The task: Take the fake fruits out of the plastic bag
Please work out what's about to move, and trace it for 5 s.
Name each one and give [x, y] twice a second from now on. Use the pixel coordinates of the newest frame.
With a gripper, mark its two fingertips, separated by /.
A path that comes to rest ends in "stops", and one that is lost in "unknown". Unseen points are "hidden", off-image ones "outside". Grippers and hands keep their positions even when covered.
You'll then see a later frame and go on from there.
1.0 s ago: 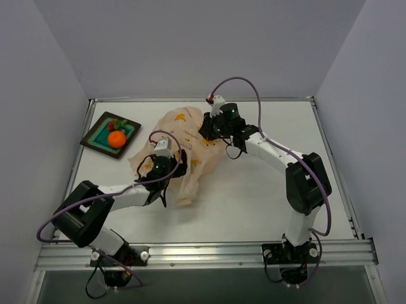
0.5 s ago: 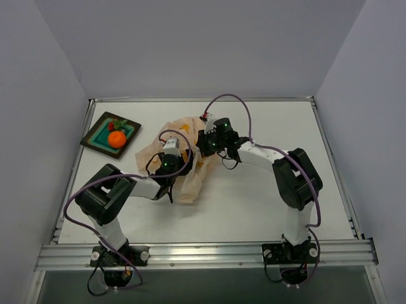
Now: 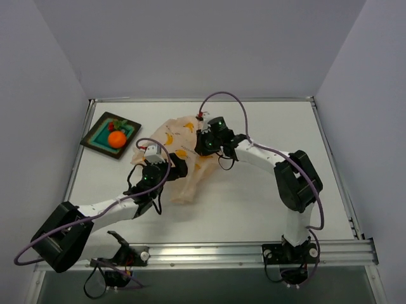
banana-print plastic bag: [179, 157] [177, 160] [176, 161] [176, 161] [180, 160] [187, 151] [189, 151] [184, 152] [177, 155] stops
yellow-orange fake mango: hidden hidden hidden hidden hidden [159, 161] [135, 133] [106, 122] [97, 132] [100, 132] [101, 134]
robot's left gripper: [175, 161]/[189, 160] [167, 170]/[182, 168] [163, 175]/[179, 172] [167, 171]/[185, 171] [166, 166]/[179, 166] [150, 178]/[162, 178] [133, 137]/[148, 134] [93, 132]/[104, 123] [93, 132]/[102, 123] [93, 130]/[104, 119] [89, 129]/[102, 115]
robot's right gripper: [195, 150]/[195, 150] [199, 138]/[199, 138] [200, 140]/[201, 139] [199, 140]/[200, 139] [208, 142]/[209, 142] [223, 139]/[224, 138] [223, 144]/[224, 144] [218, 144]/[219, 144] [201, 152]/[217, 148] [210, 131]/[230, 126] [221, 133]/[242, 126]

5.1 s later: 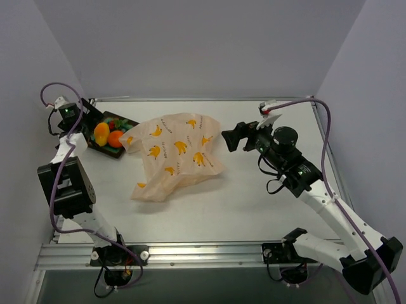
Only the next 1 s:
robot's left gripper: [87, 126]/[100, 111] [119, 109]/[136, 102] [136, 166]/[155, 171]
robot's right gripper: [223, 132]/[244, 126] [255, 132]/[277, 129] [274, 157]/[293, 159]

